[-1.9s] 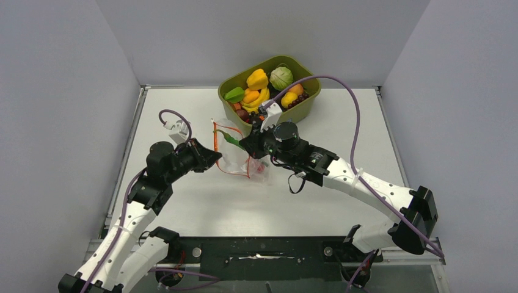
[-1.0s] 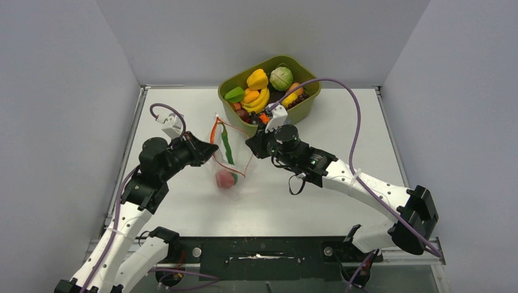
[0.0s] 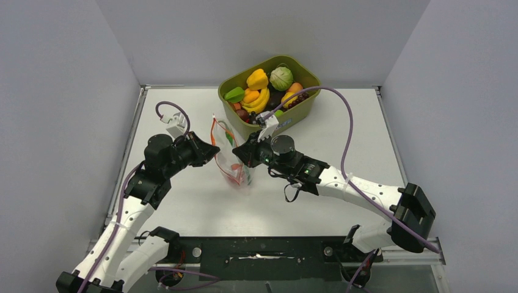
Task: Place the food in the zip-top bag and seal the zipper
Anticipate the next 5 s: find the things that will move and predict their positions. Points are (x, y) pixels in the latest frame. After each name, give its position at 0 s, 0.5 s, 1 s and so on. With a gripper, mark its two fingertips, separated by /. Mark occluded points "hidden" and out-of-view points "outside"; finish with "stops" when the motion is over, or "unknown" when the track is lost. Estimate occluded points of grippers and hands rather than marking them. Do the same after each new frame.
clear zip-top bag with orange zipper: (231, 155) (226, 159) stops
green chili pepper: (237, 153) (227, 158) (224, 160) stops
pink-red peach: (236, 172) (226, 179) (223, 181) stops
robot's left gripper: (218, 148)/(218, 148) (216, 149)/(216, 149) (213, 154)/(213, 154) (213, 156)/(213, 156) (215, 157)/(215, 157) stops
robot's right gripper: (235, 150)/(235, 150) (232, 150)/(235, 148) (239, 126)/(254, 121) (255, 107)/(272, 100) (263, 86)/(278, 83) (262, 80)/(276, 82) (257, 76)/(271, 81) (254, 76)/(268, 82) (253, 77)/(265, 82) (255, 78)/(264, 82) (261, 76)/(270, 79)

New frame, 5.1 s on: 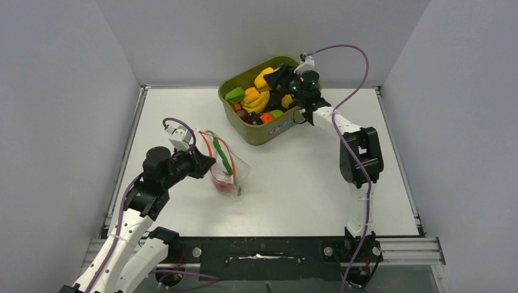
clear zip-top bag with orange zipper: (226, 163) (226, 164) (227, 164) (233, 164) (233, 164) (232, 164) (227, 165) (222, 167) (223, 169) (225, 167) (232, 154)
green chili pepper: (226, 163) (226, 163) (228, 168) (235, 164) (236, 166) (235, 167) (230, 170) (225, 176) (227, 180) (227, 183) hidden
pink-red peach: (223, 183) (222, 185) (222, 186) (231, 184) (230, 184) (230, 184) (223, 186) (214, 188) (215, 190) (215, 191) hidden
yellow bell pepper: (265, 79) (276, 92) (274, 106) (253, 133) (238, 148) (237, 150) (236, 153) (234, 160) (233, 174) (235, 178) (246, 169)
robot's left gripper: (215, 159)/(215, 159) (216, 155)/(216, 155) (224, 148)/(224, 148) (224, 151)/(224, 151) (223, 151)/(223, 151) (224, 151)/(224, 151) (225, 148)/(225, 148) (225, 149)/(225, 149) (225, 151)/(225, 151) (226, 151)/(226, 151) (206, 145)/(206, 145)
robot's right gripper: (267, 77)/(277, 79) (277, 88)/(287, 89) (274, 107)/(284, 104) (252, 134)/(264, 127) (235, 150)/(247, 140) (233, 152)/(246, 142) (233, 157)/(246, 147) (232, 158)/(247, 146) (241, 152)/(249, 146) (245, 153)/(248, 151) (248, 135)/(248, 135)

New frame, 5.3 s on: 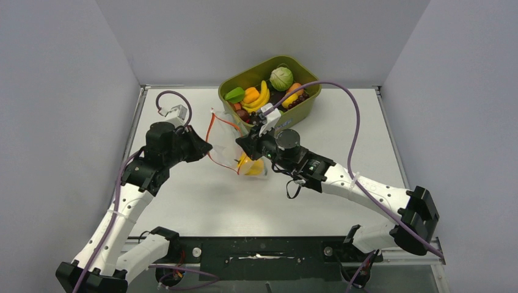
clear zip-top bag with orange zipper: (236, 147) (231, 149) (226, 151) (223, 156) (219, 162) (220, 163) (222, 165) (224, 167) stops
green chili pepper: hidden hidden (229, 151) (224, 155) (218, 160) (219, 160) (221, 159) (223, 160) stops
pink-red peach: hidden hidden (225, 164) (217, 169) (206, 174) stops
yellow bell pepper: (251, 164) (240, 168) (227, 172) (221, 176) (214, 182) stops
robot's left gripper: (211, 146)/(211, 146) (215, 143)/(215, 143) (215, 145)/(215, 145) (208, 141)/(208, 141) (213, 156)/(213, 156) (219, 155)/(219, 155) (224, 154)/(224, 154) (230, 155)/(230, 155) (231, 162)/(231, 162) stops
robot's right gripper: (239, 139)/(239, 139) (235, 149)/(235, 149) (236, 152)/(238, 150) (227, 153)/(227, 153) (234, 156)/(238, 154) (249, 134)/(261, 129) (260, 106)/(273, 100) (270, 94)/(290, 86) (276, 80)/(295, 72) (274, 85)/(292, 76) (277, 86)/(295, 78)

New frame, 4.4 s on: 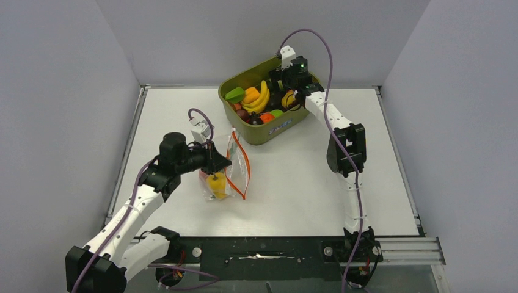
clear zip-top bag with orange zipper: (226, 168) (225, 168) (225, 168) (223, 168) (222, 167) (221, 167) (220, 166) (225, 162) (233, 156) stops
green chili pepper: (225, 161) (225, 161) (225, 161) (223, 161) (222, 160) (221, 159) (219, 159) (227, 154) (237, 151) stops
pink-red peach: (209, 175) (208, 175) (208, 175) (207, 175) (206, 175) (204, 175) (204, 175) (214, 171) (232, 164) stops
yellow bell pepper: (217, 185) (216, 185) (216, 185) (216, 185) (215, 184) (214, 184) (213, 184) (221, 179) (234, 173) stops
pale green cabbage: (282, 79) (281, 78) (281, 77) (281, 78) (282, 79) (285, 79) (279, 91) (265, 114) (249, 132) (244, 142) (248, 147)
robot's left gripper: (231, 162)/(231, 162) (231, 161)/(231, 161) (230, 161)/(230, 161) (229, 160)/(229, 160) (227, 158)/(227, 158) (225, 157)/(225, 157) (224, 156)/(224, 156) (224, 149)/(224, 149) stops
robot's right gripper: (275, 82)/(294, 73) (277, 87)/(294, 78) (277, 83)/(292, 76) (278, 83)/(289, 78) (279, 85)/(290, 80) (282, 87)/(294, 81) (286, 94)/(299, 88) (267, 126)/(277, 118) (250, 143)/(258, 134) (243, 150)/(251, 144) (247, 156)/(258, 151)

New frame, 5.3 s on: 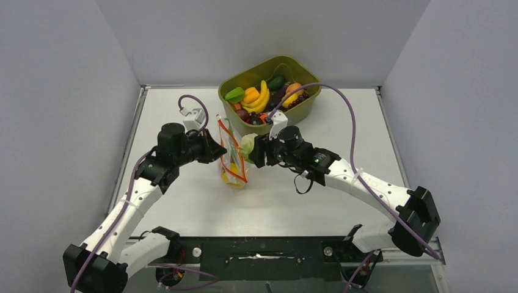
yellow bell pepper: (234, 175) (235, 175) (234, 176) (236, 180) (235, 180) (234, 181) (233, 182) (234, 184) (233, 184) (230, 184) (229, 185)
pale green cabbage: (252, 148) (238, 145) (230, 155) (236, 155) (236, 156) (234, 158) (232, 159) (232, 163) (234, 159) (228, 163) (228, 160)
robot's left gripper: (226, 150)/(226, 150) (224, 152)/(224, 152) (219, 157)/(219, 157) stops
robot's right gripper: (252, 156)/(264, 150) (238, 156)/(246, 150) (236, 160)/(244, 158) (236, 159)/(248, 157) (233, 162)/(251, 155) (236, 157)/(246, 153) (230, 165)/(240, 161) (226, 166)/(241, 158) (236, 157)/(247, 152) (231, 172)/(244, 165) (234, 167)/(244, 162)

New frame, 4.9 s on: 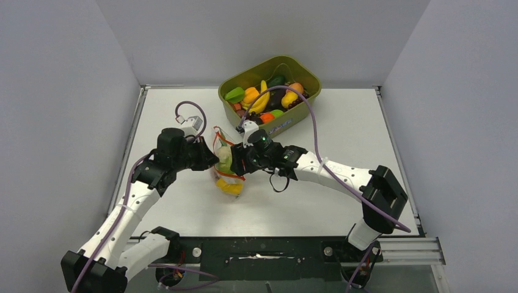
clear zip-top bag with orange zipper: (227, 163) (226, 165) (226, 165) (226, 166) (228, 164) (230, 162) (226, 155) (222, 153) (215, 161) (215, 166) (216, 170)
green chili pepper: (227, 156) (225, 160) (225, 160) (224, 161) (227, 158) (230, 154) (226, 148) (221, 150) (214, 168) (213, 175) (214, 179)
pink-red peach: hidden (218, 174) (218, 174) (217, 174) (223, 174) (228, 173) (218, 163) (210, 161) (197, 167) (195, 172) (195, 175)
yellow bell pepper: (229, 185) (229, 185) (229, 185) (228, 187) (233, 186) (237, 185) (229, 178) (222, 176) (209, 183) (207, 189) (206, 193)
pale green cabbage: (228, 160) (227, 160) (227, 161) (226, 162) (230, 162) (234, 162) (233, 156) (230, 155) (222, 163) (223, 170) (224, 175)
robot's left gripper: (218, 159)/(218, 159) (218, 160)/(218, 160) (218, 160)/(218, 160) (218, 160)/(218, 160) (218, 160)/(218, 160) (215, 152)/(215, 152) (218, 139)/(218, 139) (213, 140)/(213, 140) (211, 144)/(211, 144) (215, 150)/(215, 150) (218, 155)/(218, 155)
robot's right gripper: (234, 167)/(244, 162) (239, 160)/(245, 158) (240, 160)/(244, 159) (240, 167)/(243, 166) (240, 163)/(240, 163) (243, 149)/(243, 149) (247, 142)/(247, 142) (243, 146)/(243, 146) (249, 143)/(262, 144) (269, 123)/(281, 131) (275, 117)/(284, 126)

